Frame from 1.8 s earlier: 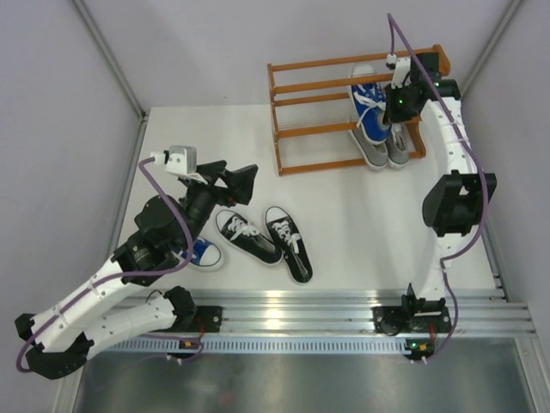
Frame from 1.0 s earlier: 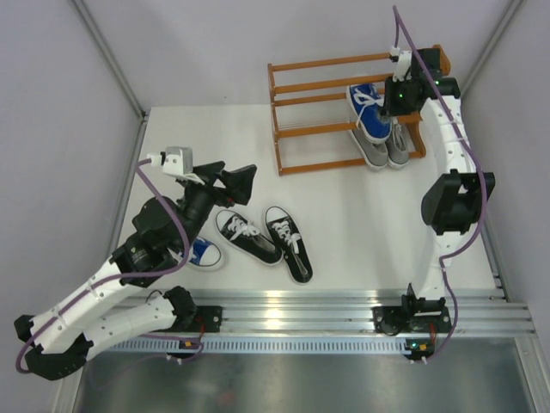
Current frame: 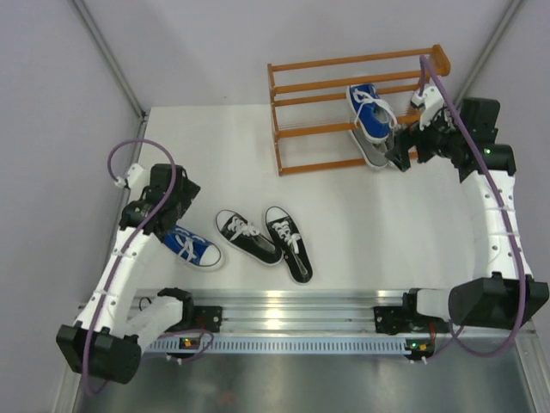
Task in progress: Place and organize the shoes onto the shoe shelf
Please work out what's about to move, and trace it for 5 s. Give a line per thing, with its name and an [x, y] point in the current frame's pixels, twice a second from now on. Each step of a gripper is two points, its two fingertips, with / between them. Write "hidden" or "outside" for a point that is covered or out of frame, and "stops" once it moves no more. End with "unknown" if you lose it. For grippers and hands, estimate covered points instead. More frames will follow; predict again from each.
blue sneaker: [189, 246] [188, 244] [195, 226] [230, 191] [255, 190] [281, 188] [305, 197] [332, 234] [332, 232] [329, 219] [331, 185]
robot's left gripper: [174, 213]/[191, 189] [170, 232]/[175, 217] [163, 197]/[163, 197] [240, 161]/[240, 161] [279, 155]/[279, 155] [282, 153]/[282, 153] [266, 176]/[284, 157] [270, 184]/[289, 200] [320, 223]/[328, 243] [318, 227]/[322, 231] [323, 187]/[328, 187]
robot's right gripper: [387, 154]/[413, 135] [382, 186]/[406, 166] [376, 199]/[395, 176] [322, 208]/[332, 188] [302, 209]/[320, 195] [294, 216]/[305, 210] [329, 212]/[332, 206] [373, 230]/[371, 221] [368, 216]/[365, 206] [367, 218]/[370, 187] [362, 211]/[372, 203]

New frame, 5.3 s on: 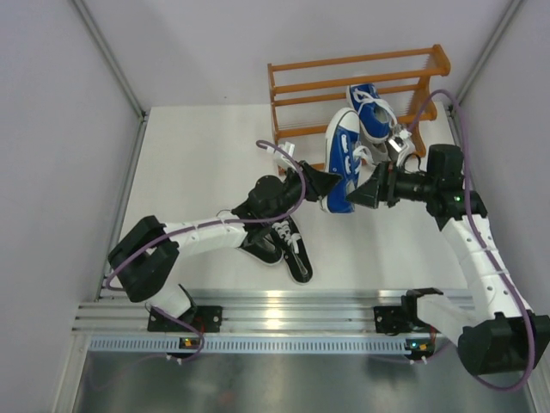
blue sneaker: [342, 160] [346, 159] [347, 158] [350, 154] [371, 150] [393, 146] [409, 142] [423, 136] [419, 119] [407, 105] [400, 99]
robot's left gripper: [337, 175]/[341, 175] [341, 174]/[346, 174] [342, 172]/[346, 172] [345, 170]/[349, 170] [348, 166]/[354, 165] [320, 147]/[335, 148] [271, 155]/[294, 161] [248, 171]/[273, 177] [245, 174]/[270, 180] stops
robot's right gripper: [346, 197]/[359, 194] [347, 187]/[353, 188] [351, 185]/[355, 185] [354, 181]/[364, 182] [362, 177]/[362, 177] [405, 177]/[406, 177] [434, 167]/[434, 167] [441, 153]/[441, 153] [434, 135]/[434, 135] [419, 118]/[419, 118] [411, 112]/[412, 112]

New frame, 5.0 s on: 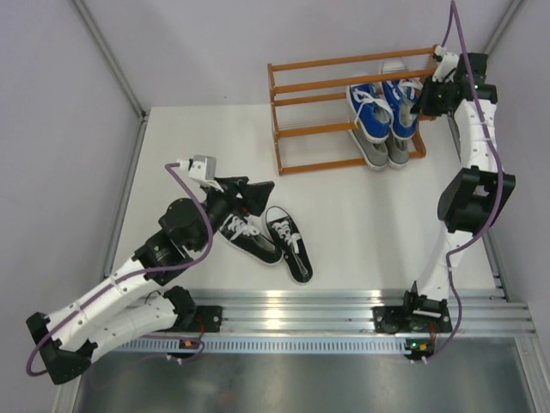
black sneaker: [248, 237] [248, 237] [248, 237] [248, 237] [248, 237] [248, 237] [248, 237] [248, 237] [248, 237] [244, 231] [270, 161]
robot's left gripper: [248, 178]/[272, 182] [252, 180]/[276, 184] [252, 180]/[276, 184] [252, 180]/[276, 184] [252, 180]/[276, 184] [254, 181]/[277, 185] [254, 181]/[278, 185] [244, 211]/[265, 197] [241, 246]/[259, 228] [248, 238]/[249, 237] [266, 171]/[268, 170]
robot's right gripper: [411, 112]/[412, 112] [408, 104]/[413, 104] [405, 104]/[413, 104] [405, 105]/[405, 105] [400, 106]/[400, 106] [397, 107]/[400, 106] [411, 105]/[422, 102] [400, 142]/[422, 128] [388, 182]/[405, 167] [384, 189]/[399, 173] [361, 194]/[369, 171]

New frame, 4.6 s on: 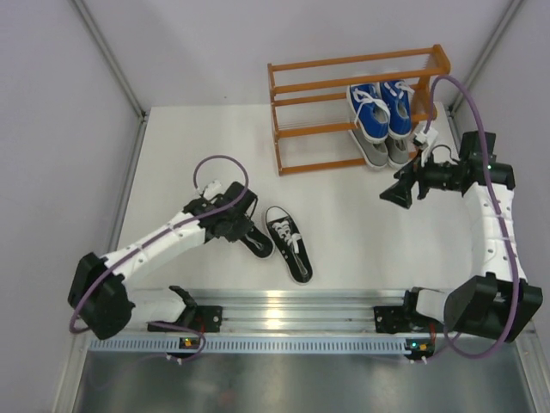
black sneaker: [242, 229] [284, 137] [324, 68] [316, 46] [314, 46] [314, 48] [315, 52] [307, 54] [305, 55] [307, 66] [307, 65]
robot's left gripper: [245, 231]/[246, 230] [283, 142]/[285, 142] [323, 81]/[326, 81] [313, 63]/[316, 63] [313, 62]/[315, 62] [314, 63]/[317, 63] [313, 67]/[315, 67] [303, 70]/[306, 70] [302, 69]/[306, 68] [295, 64]/[307, 62] [286, 50]/[312, 44]
robot's right gripper: [380, 195]/[393, 177] [369, 173]/[381, 151] [393, 164]/[410, 146] [393, 162]/[411, 146] [393, 159]/[411, 144] [393, 158]/[411, 144] [393, 157]/[411, 144] [393, 158]/[411, 144] [393, 159]/[412, 145] [393, 158]/[412, 145] [390, 163]/[407, 148]

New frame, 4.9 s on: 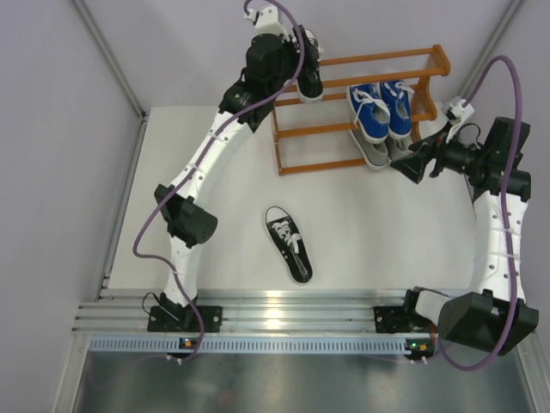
black sneaker: [289, 244] [289, 244] [289, 244] [296, 241] [314, 231] [330, 211] [333, 206] [333, 206] [338, 193] [354, 99] [360, 51]
robot's left gripper: [289, 55]/[314, 49] [235, 107]/[267, 100] [196, 197]/[222, 183] [191, 204]/[216, 189] [191, 205]/[215, 189] [192, 205]/[217, 189] [198, 209]/[224, 194] [199, 213]/[224, 199] stops
robot's right gripper: [392, 162]/[409, 147] [335, 228]/[338, 203] [302, 265]/[313, 244] [303, 256]/[304, 254] [317, 212]/[317, 212] [331, 185]/[335, 175] [361, 202]/[356, 173] [344, 209]/[334, 192] [339, 190]/[339, 189] [356, 102]/[356, 101] [369, 34]/[370, 34]

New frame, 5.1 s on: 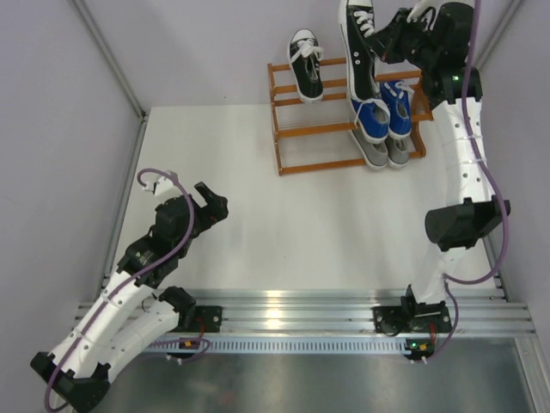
black sneaker: [360, 45] [348, 62] [345, 59] [341, 64] stops
robot's left gripper: [198, 212]/[224, 199] [198, 212]/[224, 199] [198, 213]/[224, 199] [201, 212]/[227, 199] [204, 210]/[230, 197] [204, 210]/[230, 197] [204, 210]/[230, 197] [204, 210]/[230, 197] [204, 210]/[230, 197] [200, 196]/[228, 186] [190, 188]/[221, 179]
robot's right gripper: [366, 39]/[367, 39] [352, 56]/[353, 56] [345, 51]/[345, 51] [337, 44]/[345, 42] [357, 23]/[364, 21] [371, 63]/[373, 62] [359, 72]/[360, 72] [353, 75]/[355, 75] [352, 76]/[357, 74] [411, 93]/[450, 83] [426, 175]/[463, 180]

